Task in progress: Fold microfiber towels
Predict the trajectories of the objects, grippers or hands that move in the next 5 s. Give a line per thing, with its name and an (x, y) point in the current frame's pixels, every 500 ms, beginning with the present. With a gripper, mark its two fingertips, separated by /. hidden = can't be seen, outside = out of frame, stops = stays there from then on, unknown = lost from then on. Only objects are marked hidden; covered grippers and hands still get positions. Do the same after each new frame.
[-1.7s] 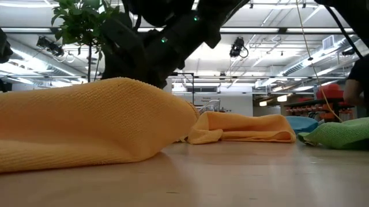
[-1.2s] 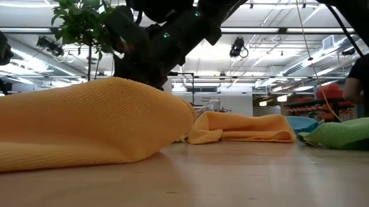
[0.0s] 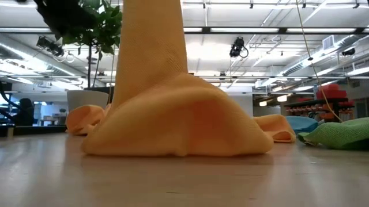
orange microfiber towel: (168, 95) (168, 95) (164, 91) (148, 72) (149, 55) (112, 60) (131, 92) (149, 123) (157, 80) (135, 60) (143, 85)
robot's left gripper: (94, 25)/(79, 2) (128, 67)/(124, 56) (124, 54)/(123, 53) outside outside outside outside outside outside outside outside
robot's right gripper: outside outside outside outside outside outside outside (253, 40)/(253, 40) outside outside outside

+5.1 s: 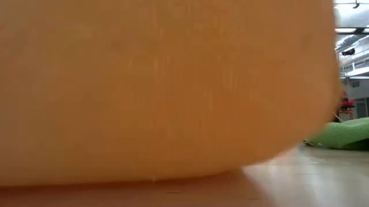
orange microfiber towel: (147, 92) (118, 115) (112, 126) (116, 137) (118, 141) (118, 141) (113, 142) (110, 143) (115, 145) (118, 146) (117, 148)
robot's left gripper: outside outside (13, 92)/(13, 92) (30, 100)/(27, 99) (10, 93)/outside (23, 106)/(0, 97) outside outside outside outside (8, 90)/(6, 89)
robot's right gripper: outside (219, 33)/(219, 33) (205, 83)/(205, 83) (199, 86)/(206, 88) (180, 24)/(205, 48) (160, 30)/(193, 61) (157, 123)/(197, 143) (173, 118)/(199, 124) (170, 75)/(177, 80) (258, 151)/(258, 151) (203, 115)/(203, 115)

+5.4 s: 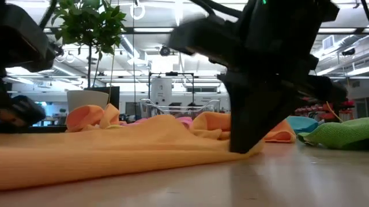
orange microfiber towel: (112, 152) (118, 160) stops
robot's right gripper: (237, 156)/(237, 156) (237, 75)/(237, 75) (128, 48)/(128, 48) (147, 35)/(147, 35) (155, 45)/(155, 45) (157, 46)/(157, 47) (124, 47)/(125, 48) (134, 178)/(135, 179) (140, 180)/(141, 180) (142, 182)/(142, 182) (140, 179)/(141, 179)

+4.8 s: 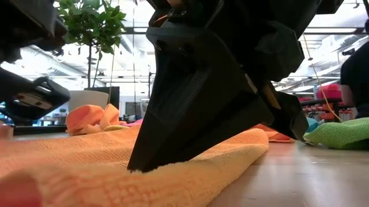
orange microfiber towel: (118, 160) (117, 161) (117, 161) (117, 161) (119, 162) (129, 164) (135, 164) (139, 163) (153, 162) (159, 163) (183, 166)
robot's left gripper: outside outside outside outside outside outside outside outside (139, 51)/(139, 50) (135, 154)/(135, 154) (38, 148)/(37, 148)
robot's right gripper: (140, 180)/(141, 180) (140, 178)/(141, 179) (140, 178)/(141, 179) (139, 177)/(140, 177) (119, 63)/(120, 64) (188, 161)/(189, 161) (223, 150)/(224, 150) (209, 148)/(209, 148) (168, 80)/(169, 81) (193, 155)/(194, 155) (290, 182)/(290, 182)

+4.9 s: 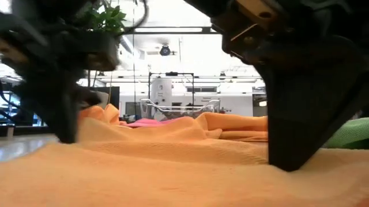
orange microfiber towel: (182, 166) (187, 166) (189, 166) (191, 167) (184, 168) stops
robot's left gripper: (62, 144)/(62, 144) (25, 69)/(24, 68) (109, 128)/(108, 128) (26, 164)/(25, 164) (79, 44)/(78, 43) outside outside outside outside (0, 100)/outside outside
robot's right gripper: (289, 183)/(290, 183) (255, 82)/(255, 82) (268, 150)/(268, 150) (333, 175)/(333, 175) (290, 76)/(291, 76) (219, 48)/(220, 49) (209, 62)/(210, 63) (206, 64)/(207, 65) (207, 69)/(208, 69) (212, 71)/(213, 71) (231, 64)/(231, 65)

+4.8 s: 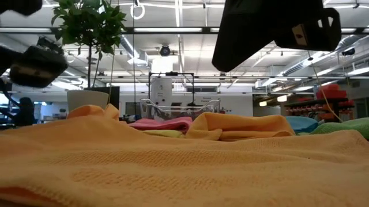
orange microfiber towel: (183, 166) (183, 166) (184, 167) (187, 167) (187, 166) (187, 166) (187, 166) (186, 166) (183, 167) (180, 168) (160, 164)
robot's left gripper: outside outside outside outside outside outside (24, 84)/outside (110, 96)/(99, 83) (116, 116)/(115, 115) (95, 158)/(94, 158) (8, 120)/(6, 119)
robot's right gripper: (223, 68)/(223, 68) (269, 80)/(270, 81) (344, 189)/(344, 189) (325, 129)/(326, 130) (298, 158)/(298, 158) (267, 105)/(267, 105) outside (346, 92)/outside (302, 81)/(304, 84) outside (304, 114)/(304, 114)

